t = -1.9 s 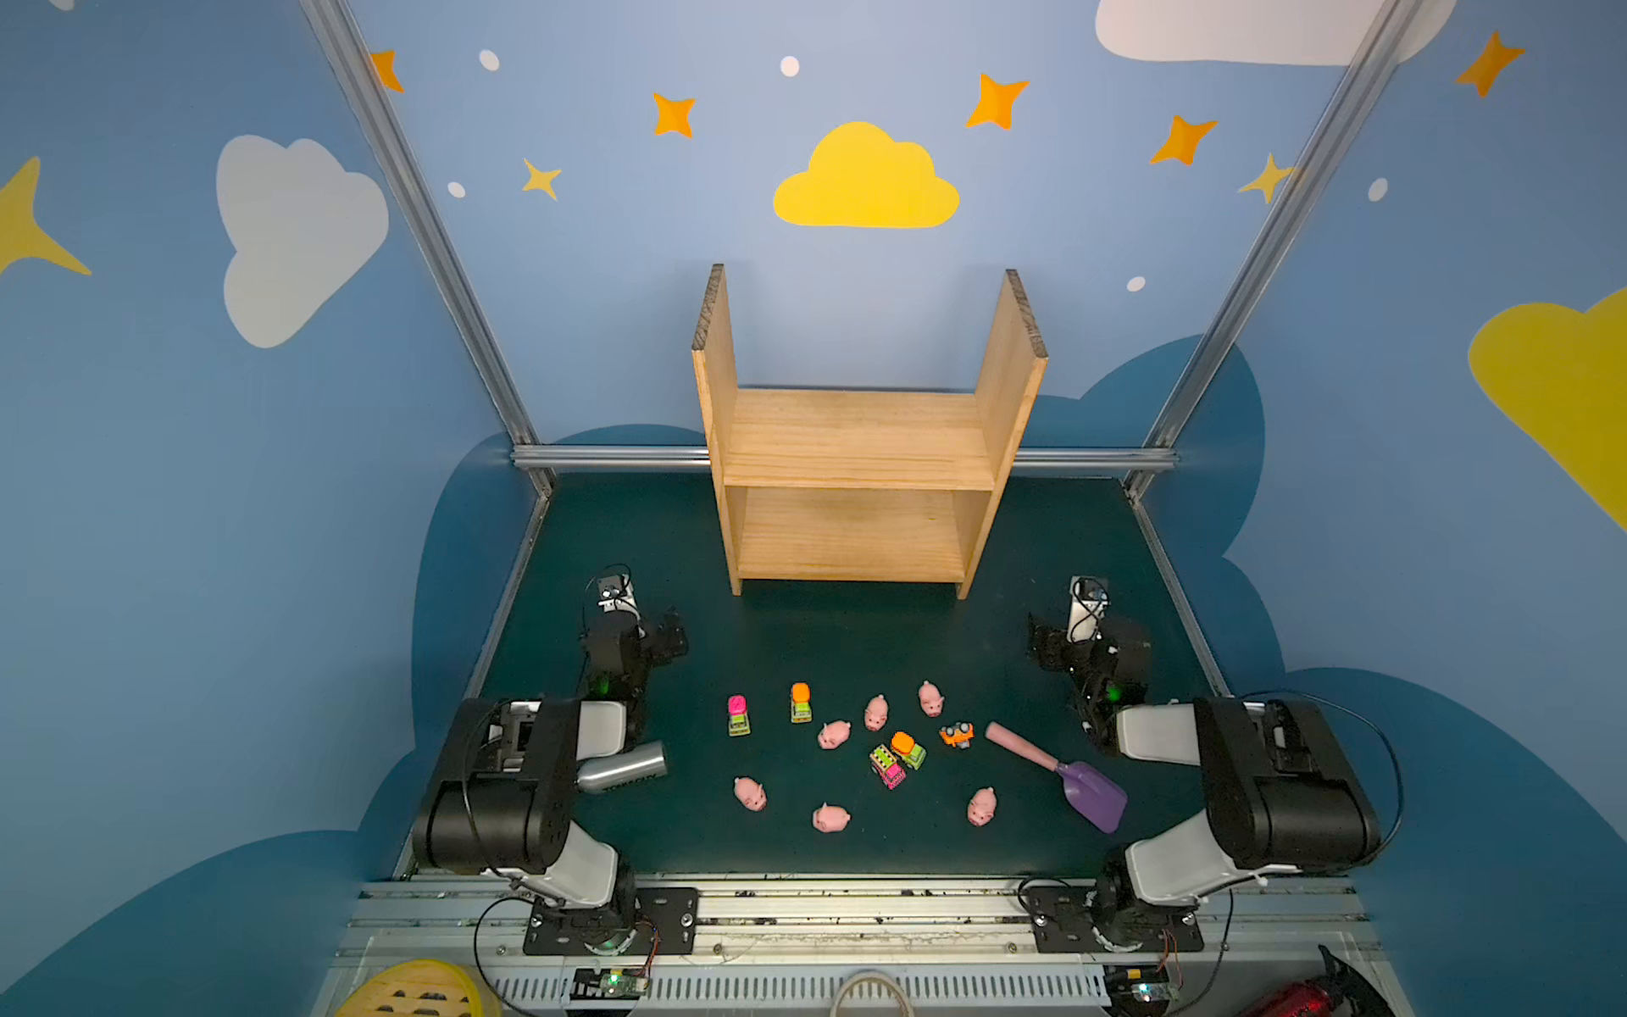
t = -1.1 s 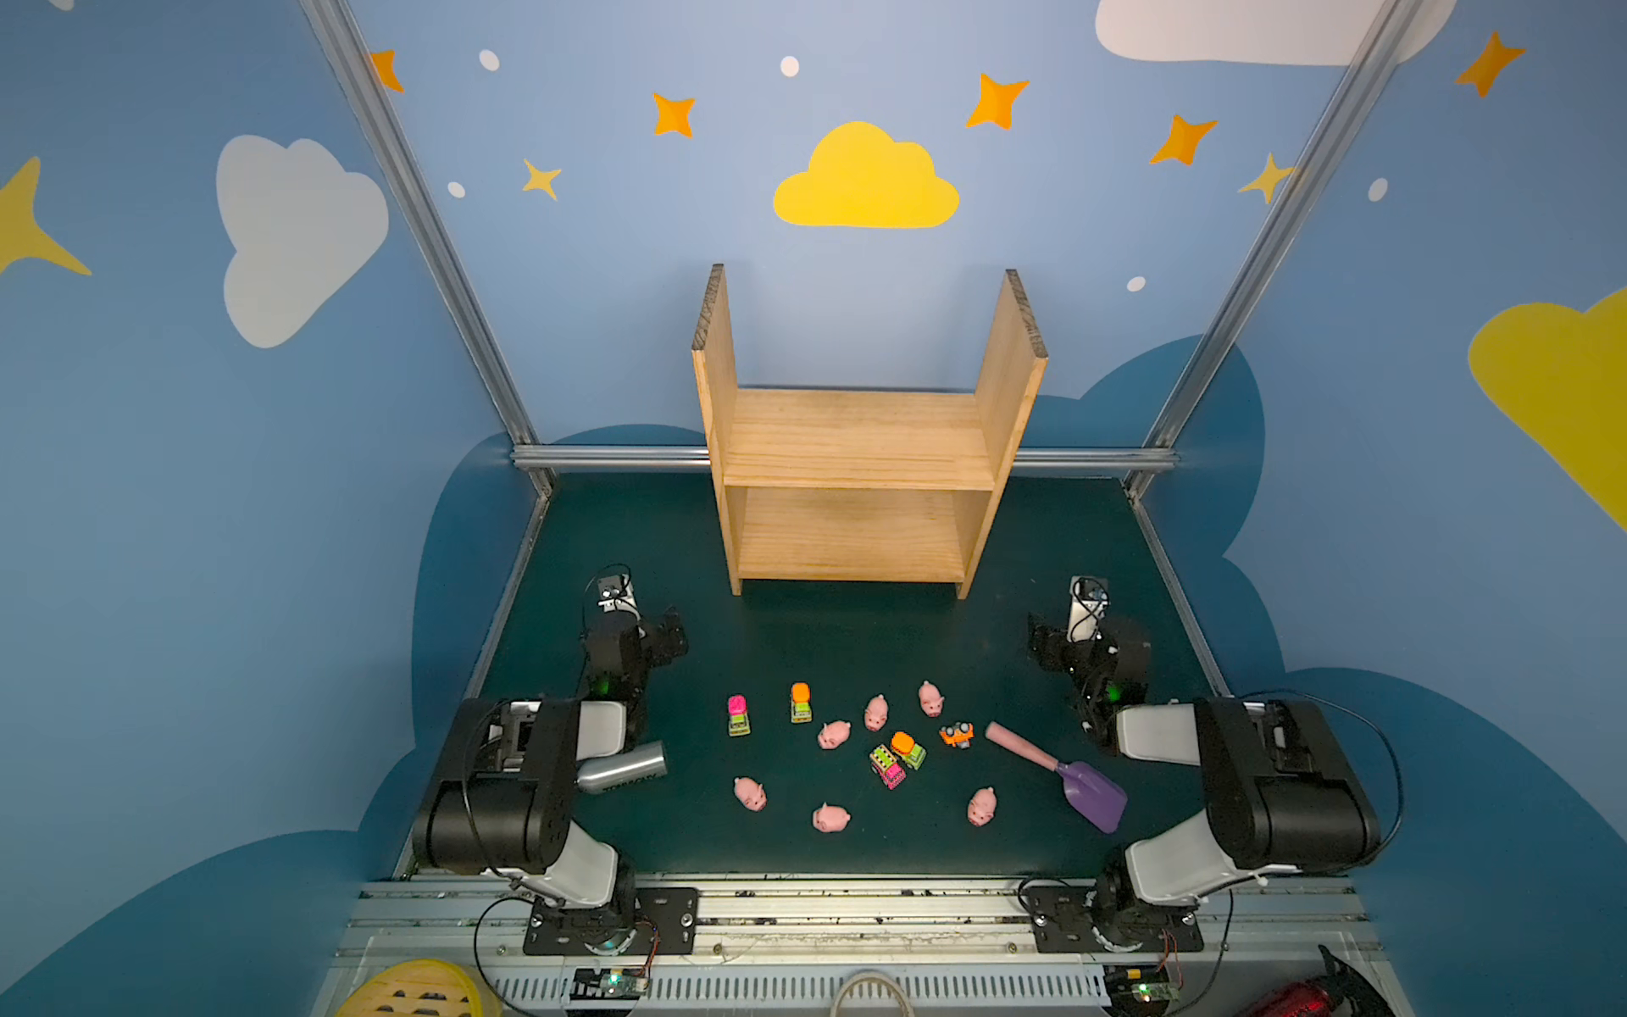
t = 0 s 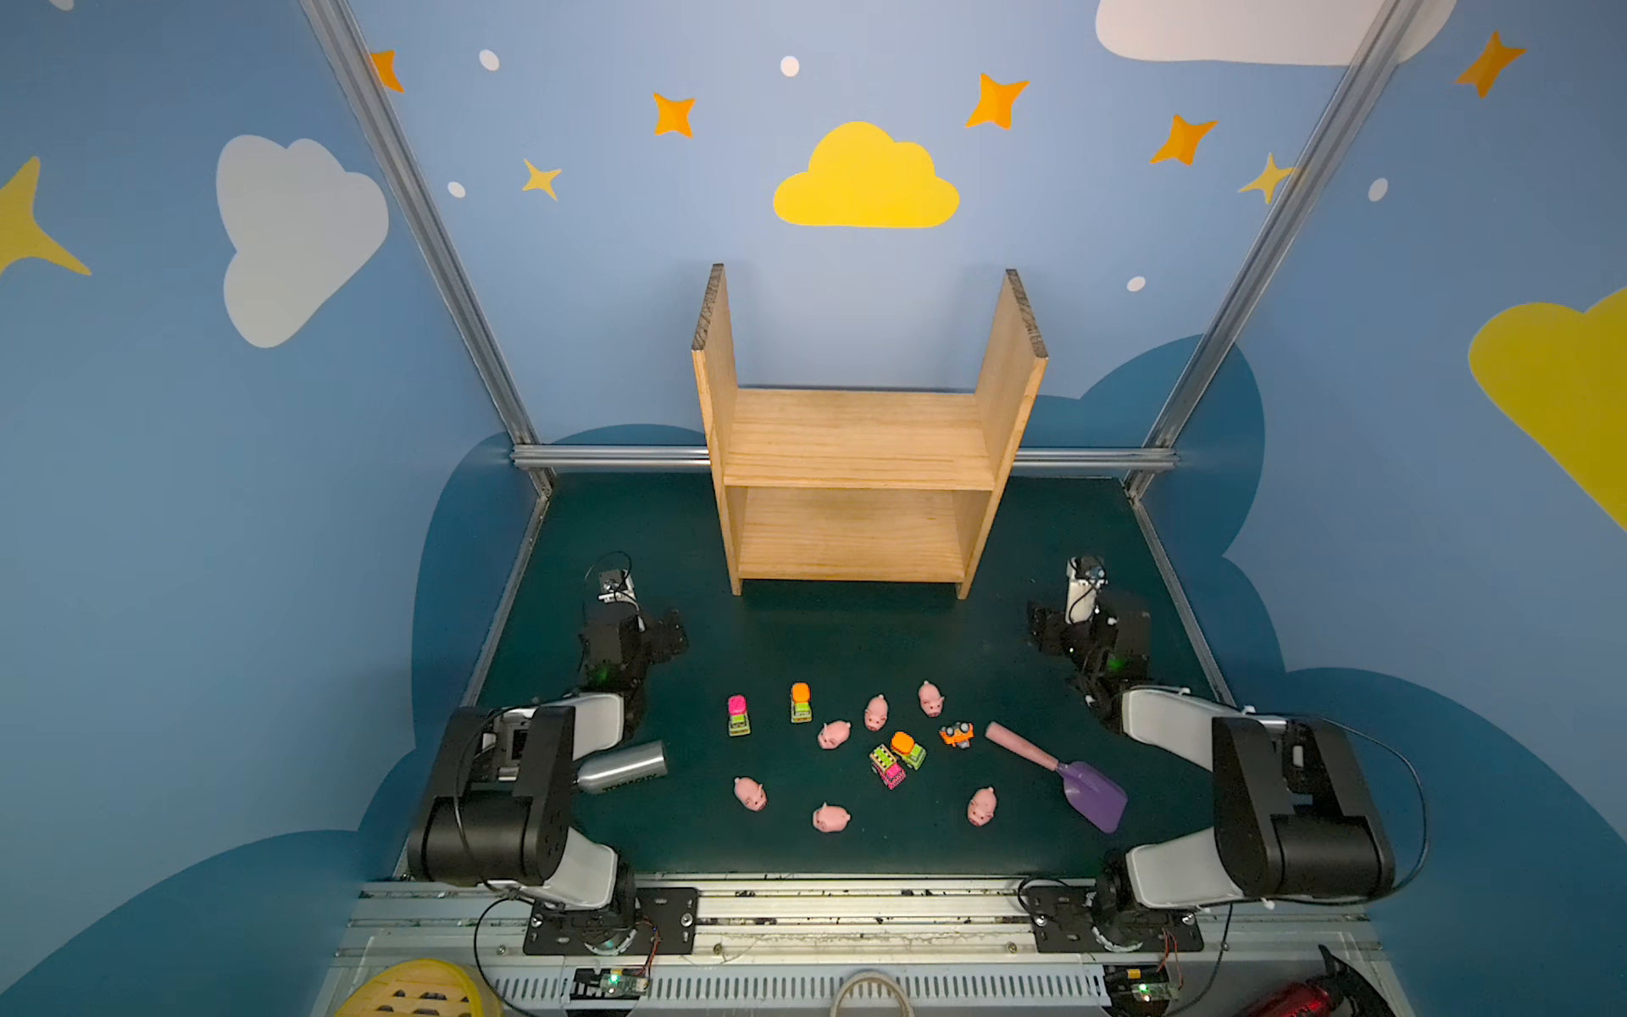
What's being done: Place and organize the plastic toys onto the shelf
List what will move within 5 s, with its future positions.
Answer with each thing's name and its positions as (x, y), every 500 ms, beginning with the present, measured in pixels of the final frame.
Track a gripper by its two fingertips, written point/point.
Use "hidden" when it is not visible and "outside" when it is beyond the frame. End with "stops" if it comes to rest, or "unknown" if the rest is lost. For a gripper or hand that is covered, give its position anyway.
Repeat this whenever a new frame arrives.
left gripper: (618, 613)/(679, 610) (633, 592)/(697, 590) (696, 658)/(762, 661) (692, 680)/(758, 684) stops
right gripper: (1032, 605)/(1088, 610) (1017, 587)/(1078, 592) (961, 684)/(1019, 683) (931, 708)/(978, 703) (925, 704)/(964, 700) (923, 702)/(957, 699) (919, 698)/(951, 696) stops

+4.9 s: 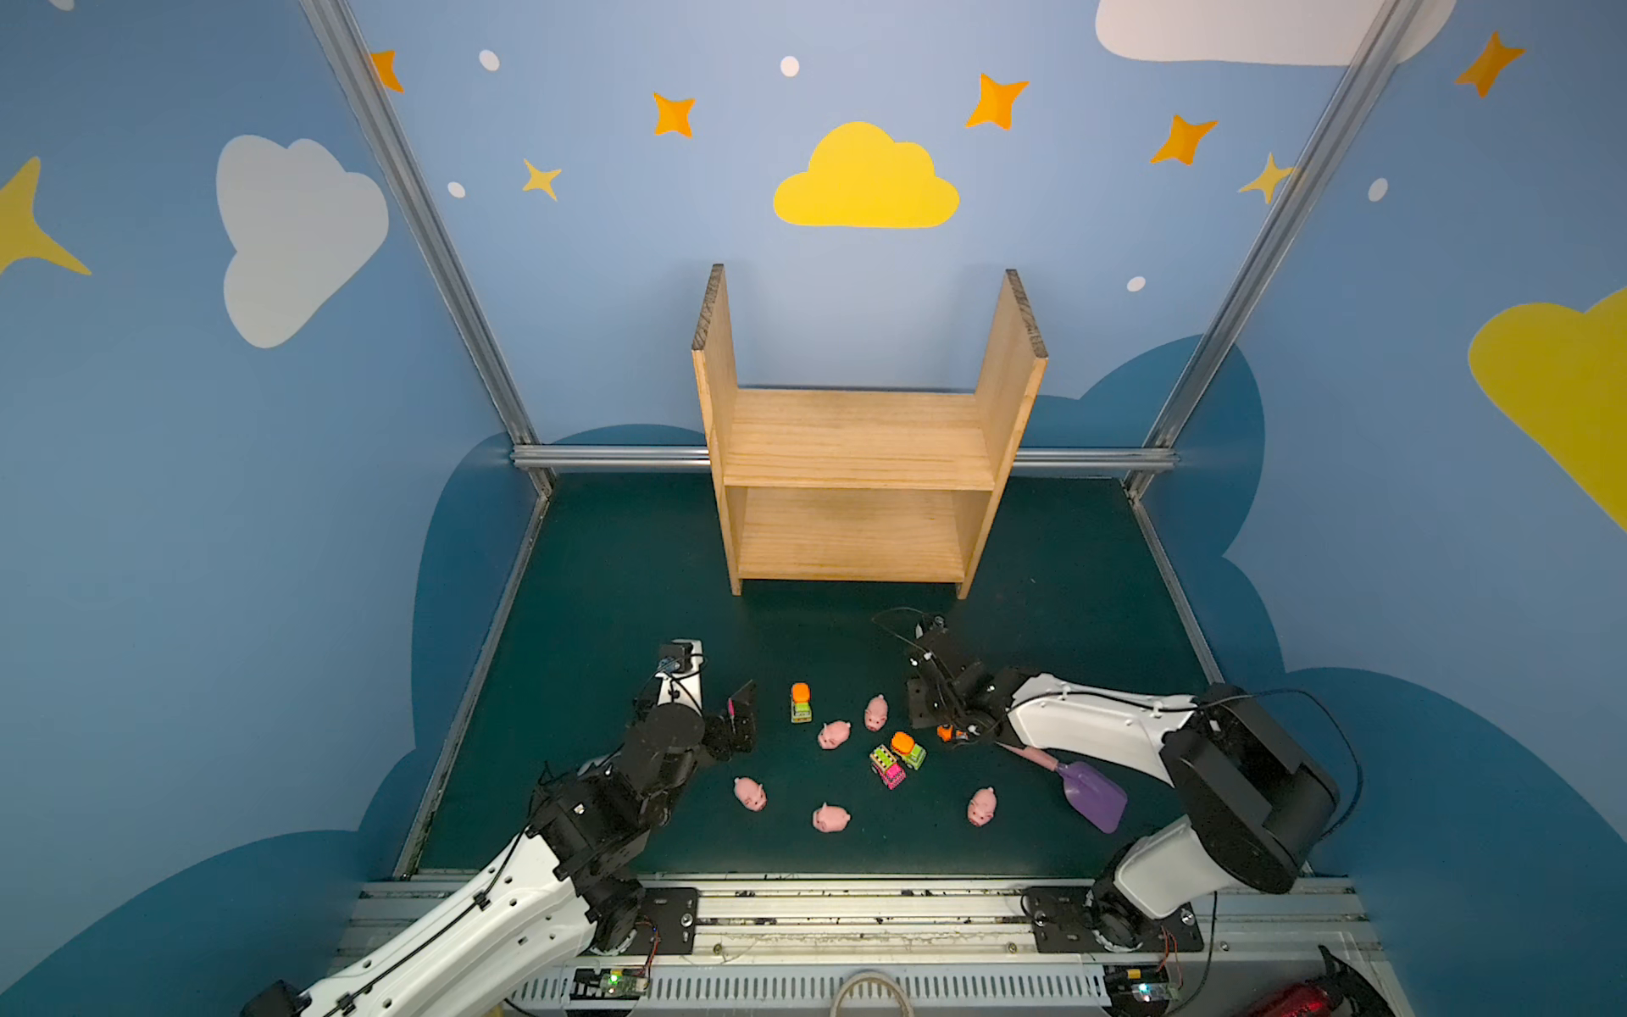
left gripper: (689, 676)/(752, 679) (693, 678)/(756, 681) (694, 674)/(759, 677) (702, 662)/(768, 665) (730, 633)/(796, 638) (740, 629)/(805, 635) (745, 628)/(808, 633) (742, 626)/(807, 632) (735, 623)/(801, 628) (722, 631)/(791, 636) (741, 686)/(807, 696)
right gripper: (918, 697)/(941, 694) (916, 698)/(939, 696) (915, 685)/(938, 683) (912, 623)/(935, 620) (908, 519)/(930, 516) (929, 473)/(952, 471) (941, 457)/(964, 454) (939, 456)/(971, 455) (930, 447)/(976, 447) (964, 475)/(1009, 475) (968, 674)/(1011, 674)

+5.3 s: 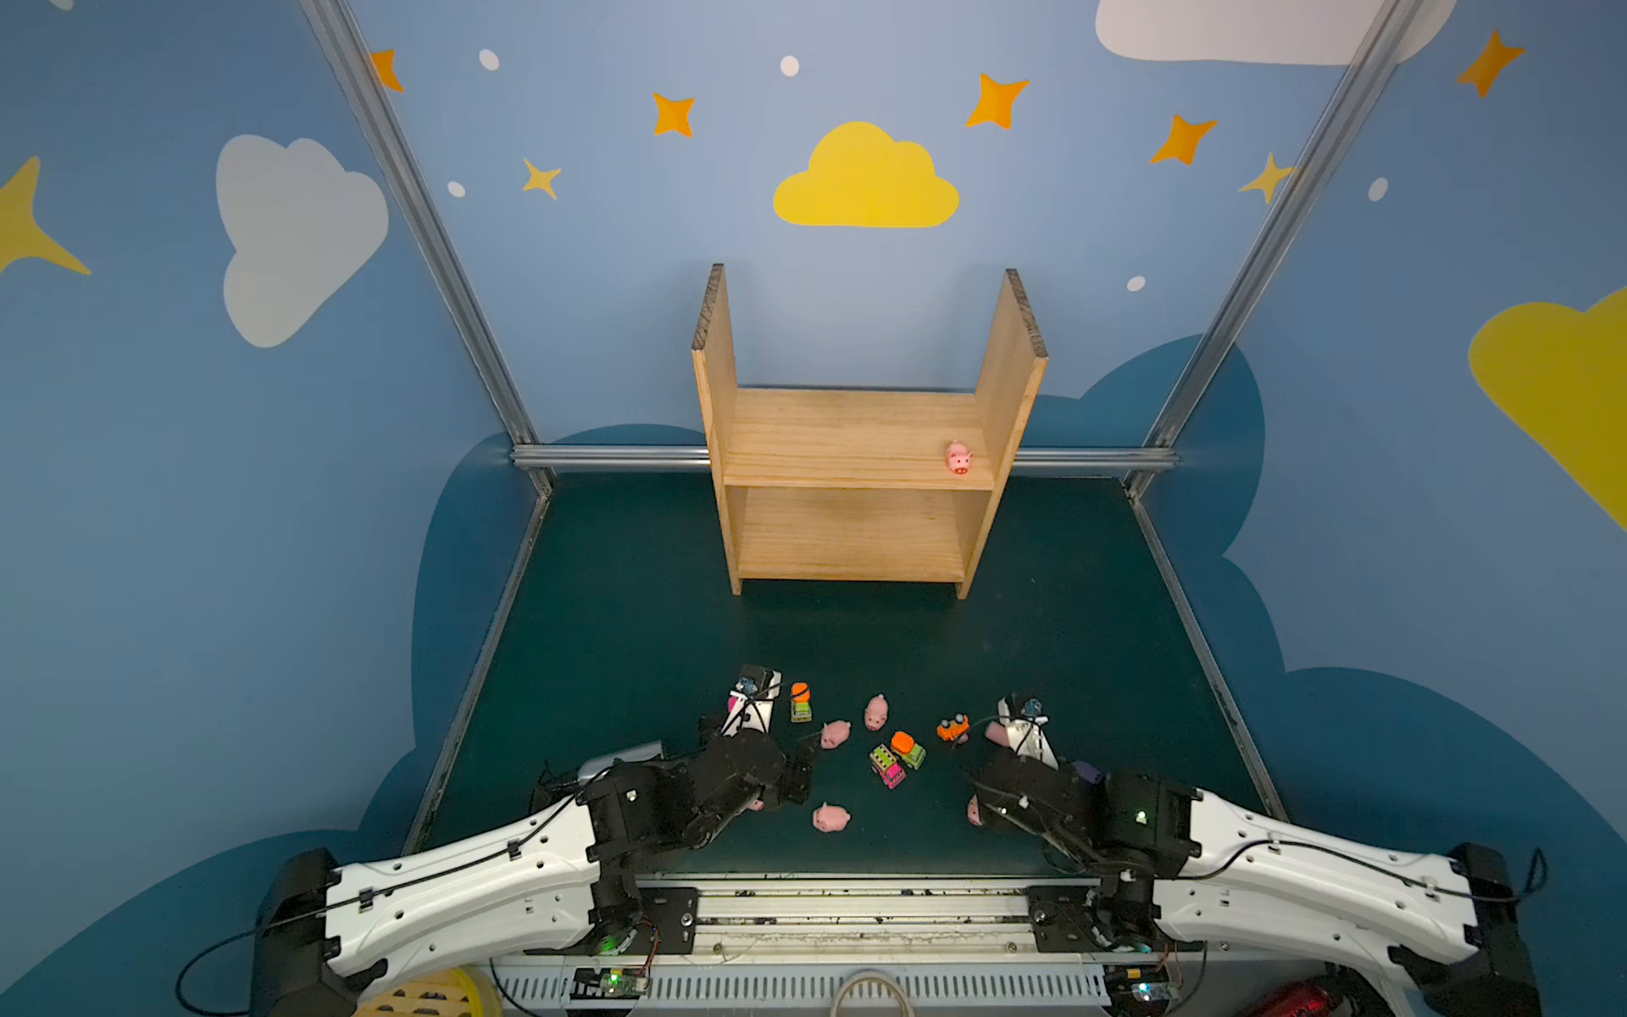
left gripper: (752, 720)/(816, 732) (737, 725)/(800, 738) (728, 727)/(792, 740) (729, 727)/(792, 740) (723, 725)/(787, 737) (712, 722)/(778, 732) (709, 679)/(780, 684) (735, 638)/(803, 643) (726, 625)/(793, 631) stops
right gripper: (971, 793)/(1012, 793) (954, 821)/(999, 821) (950, 822)/(991, 822) (954, 821)/(984, 821) (947, 799)/(973, 798) (933, 763)/(958, 760) (923, 608)/(948, 605) (900, 470)/(925, 468) (904, 458)/(927, 455) (901, 453)/(932, 453) (916, 451)/(953, 451)

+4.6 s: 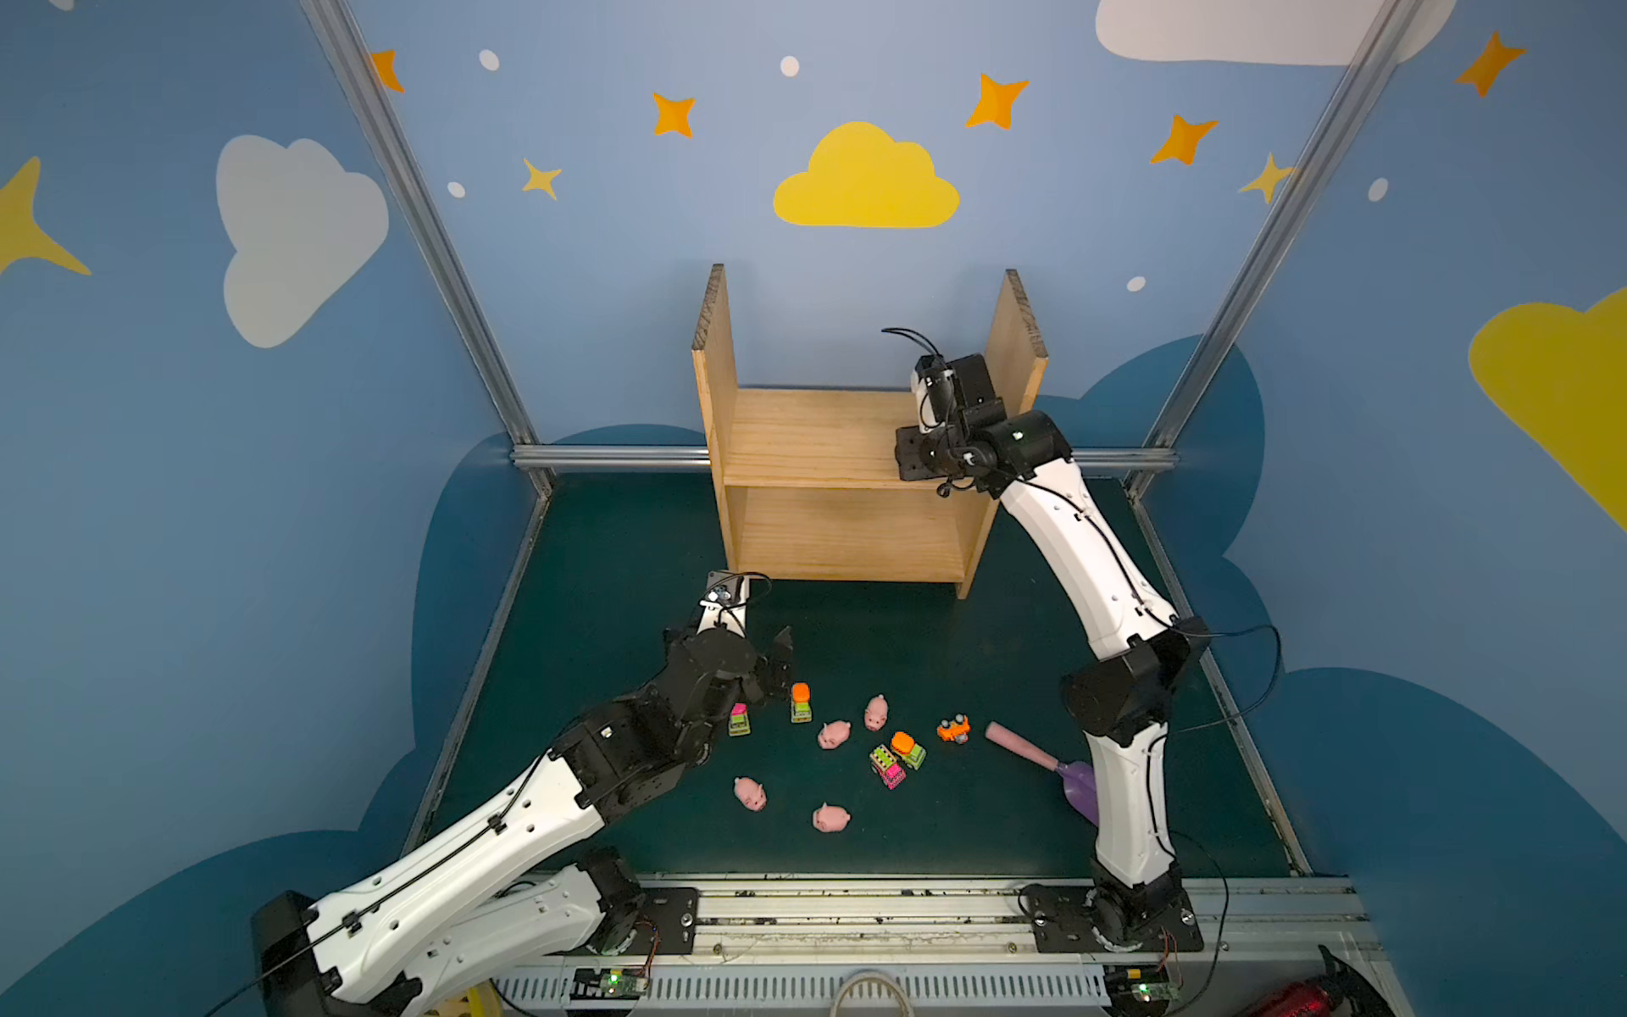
left gripper: (722, 623)/(788, 628) (715, 626)/(781, 631) (709, 634)/(775, 639) (719, 674)/(785, 681) (736, 716)/(801, 728) (725, 728)/(788, 740) (705, 730)/(769, 740) (696, 730)/(760, 739) stops
right gripper: (900, 453)/(933, 453) (920, 451)/(958, 451) (943, 470)/(987, 470) (964, 582)/(1010, 582) (945, 677)/(989, 676) (901, 704)/(942, 702) (868, 706)/(905, 704) (859, 709)/(894, 707) (852, 706)/(886, 704) (847, 699)/(877, 698) (846, 679)/(872, 679)

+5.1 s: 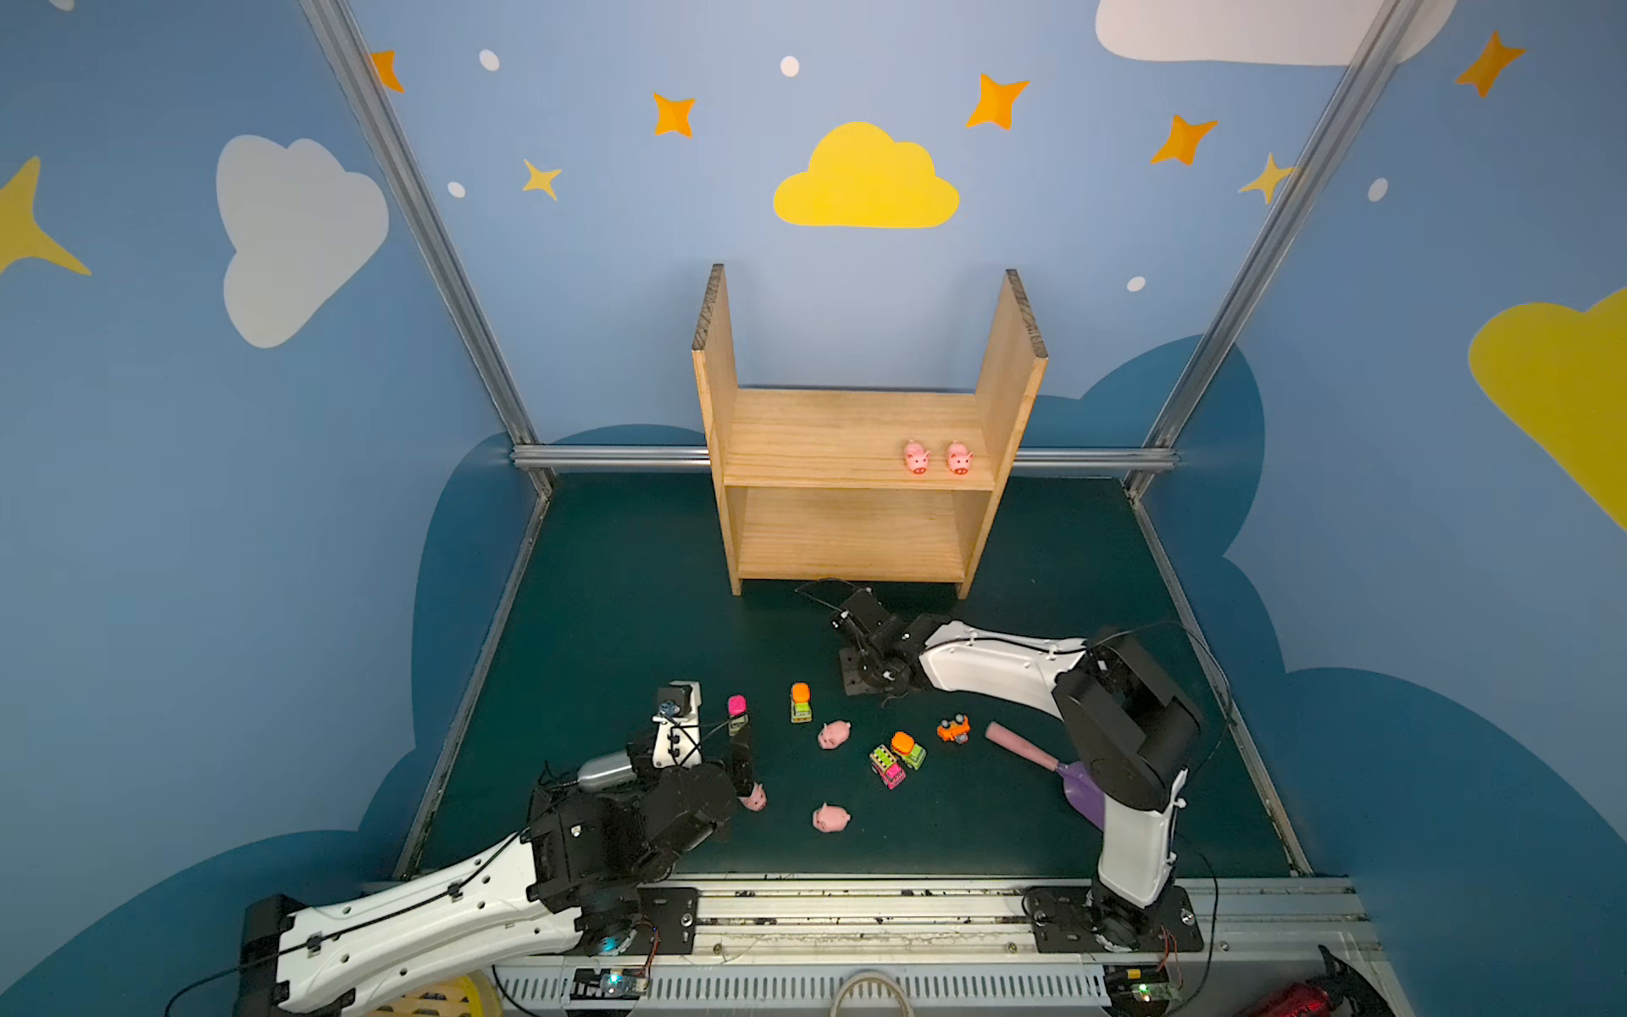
left gripper: (686, 722)/(750, 730) (689, 720)/(752, 727) (689, 720)/(752, 727) (686, 720)/(750, 727) (686, 720)/(750, 727) (686, 720)/(750, 727) (690, 716)/(754, 724) (696, 702)/(763, 708) (708, 661)/(775, 666) (722, 631)/(788, 634) (724, 622)/(790, 625)
right gripper: (847, 671)/(872, 671) (839, 697)/(869, 699) (844, 704)/(877, 707) (844, 704)/(875, 707) (844, 704)/(869, 707) (842, 695)/(867, 697) (845, 696)/(870, 697) (856, 668)/(881, 666) (875, 561)/(901, 559) (871, 481)/(896, 478) (868, 461)/(893, 458)

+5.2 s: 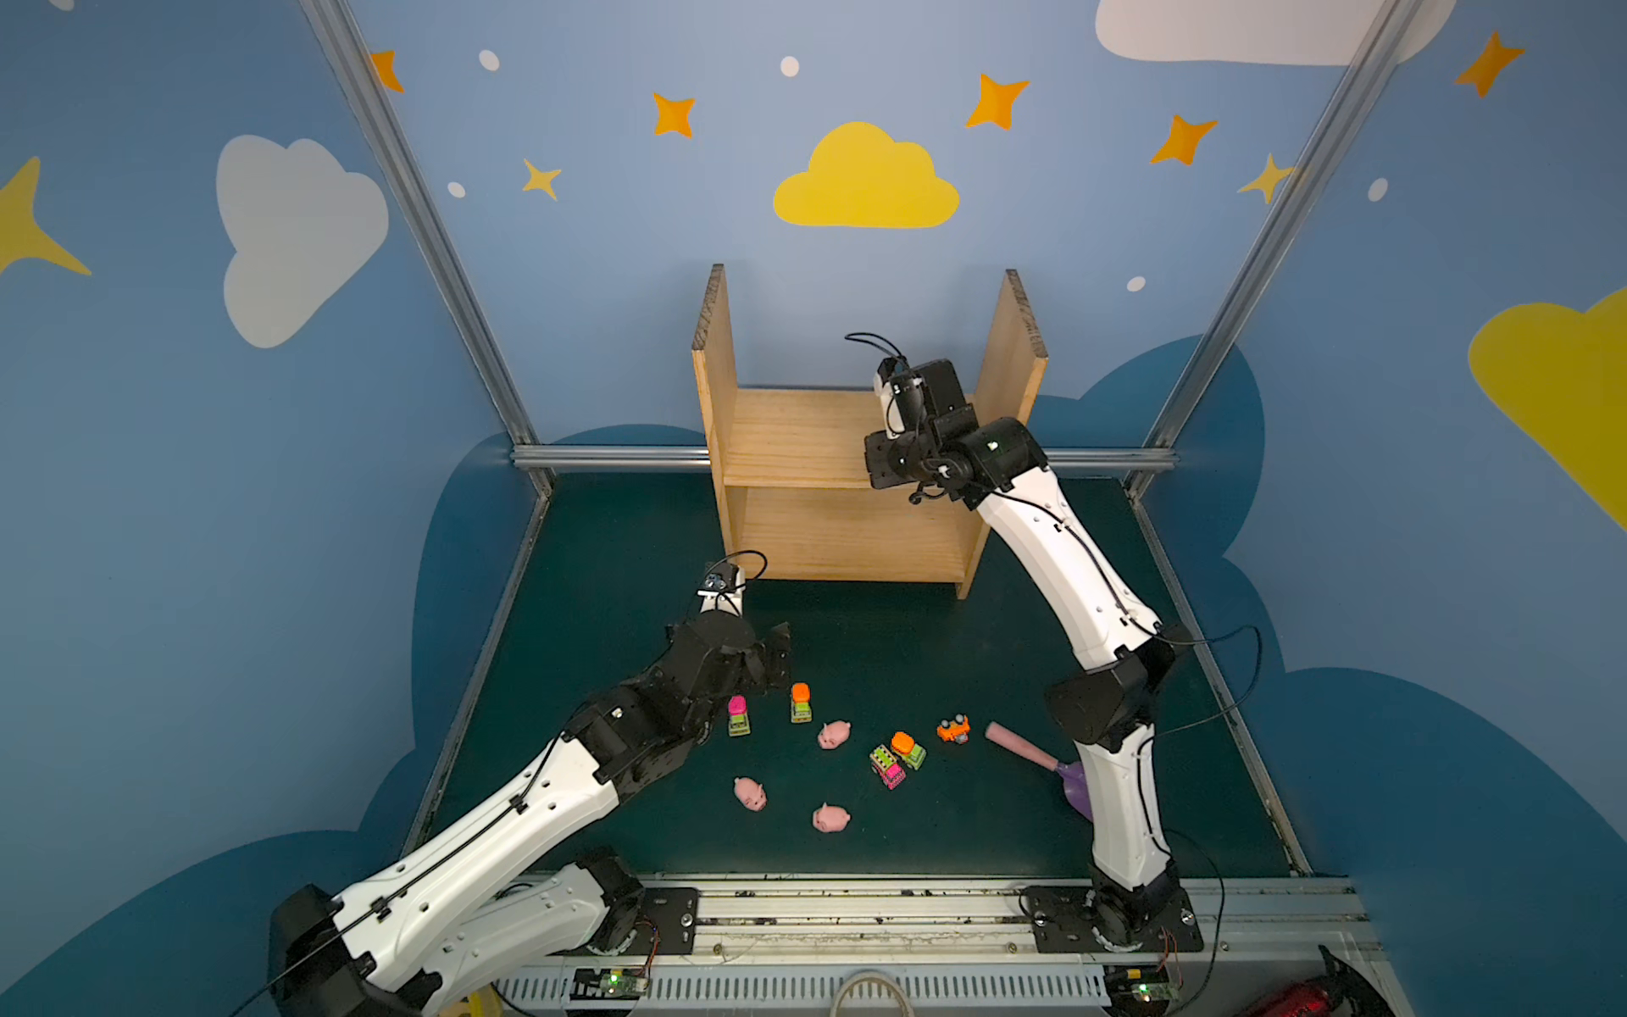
left gripper: (722, 620)/(788, 623) (717, 618)/(783, 620) (715, 618)/(781, 620) (710, 618)/(776, 620) (687, 627)/(756, 627) (684, 674)/(750, 677) (683, 718)/(747, 724) stops
right gripper: (872, 458)/(897, 455) (867, 460)/(890, 458) (860, 458)/(892, 458) (855, 447)/(892, 447) (861, 447)/(903, 447) (867, 590)/(908, 589) (864, 724)/(902, 722) (824, 735)/(862, 733) (810, 733)/(848, 733) stops

